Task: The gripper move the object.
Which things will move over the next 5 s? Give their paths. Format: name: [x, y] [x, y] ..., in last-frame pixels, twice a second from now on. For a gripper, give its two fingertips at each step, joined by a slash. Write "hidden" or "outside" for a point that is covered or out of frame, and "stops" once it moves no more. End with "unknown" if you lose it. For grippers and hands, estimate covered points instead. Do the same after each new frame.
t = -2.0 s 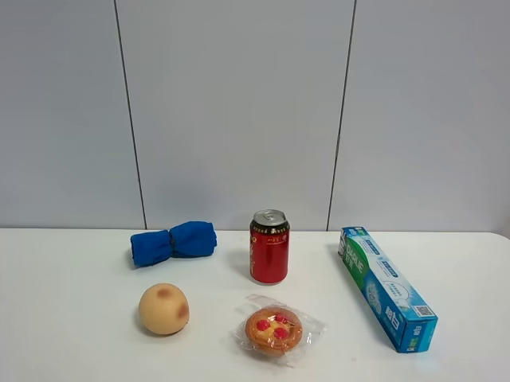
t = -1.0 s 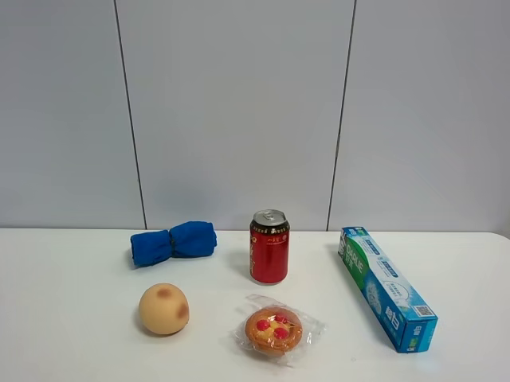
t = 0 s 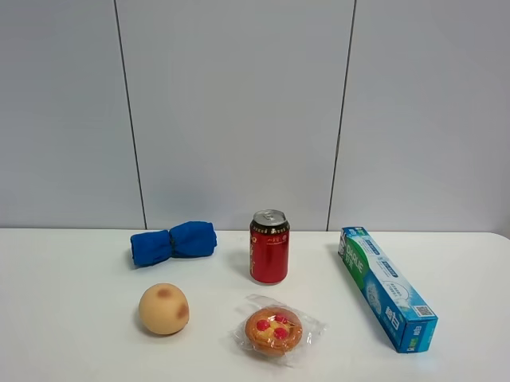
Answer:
black robot gripper: outside outside [268, 29]/[320, 2] [223, 122]/[255, 96] [201, 186]/[224, 167] [184, 219]/[204, 210] [179, 237]/[194, 227] [178, 251]/[188, 237] [177, 260]/[184, 245] [177, 261]/[181, 249] [177, 254]/[179, 244]

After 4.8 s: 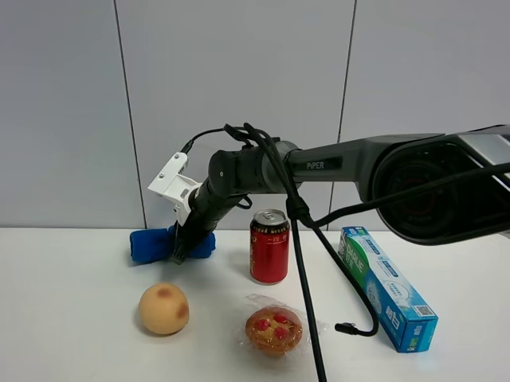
rolled blue towel: [172, 244] [172, 229] [160, 154] [216, 12] [317, 1] [356, 93] [353, 198] [340, 238] [333, 252] [328, 269] [324, 286]
black robot gripper: [177, 262]/[179, 251] [176, 243]/[179, 233] [165, 151]/[171, 145] [217, 5]/[226, 0] outside [361, 145]/[376, 142] [354, 198]/[367, 196] [341, 237]/[353, 238] [335, 251]/[347, 252] [329, 255]/[350, 261] [317, 244]/[358, 259]

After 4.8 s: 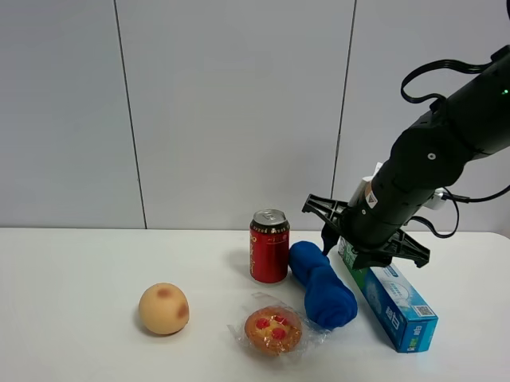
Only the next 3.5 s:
black robot gripper: [325, 254]/[358, 267] [308, 225]/[361, 242] [343, 108]/[402, 108] outside outside outside outside outside

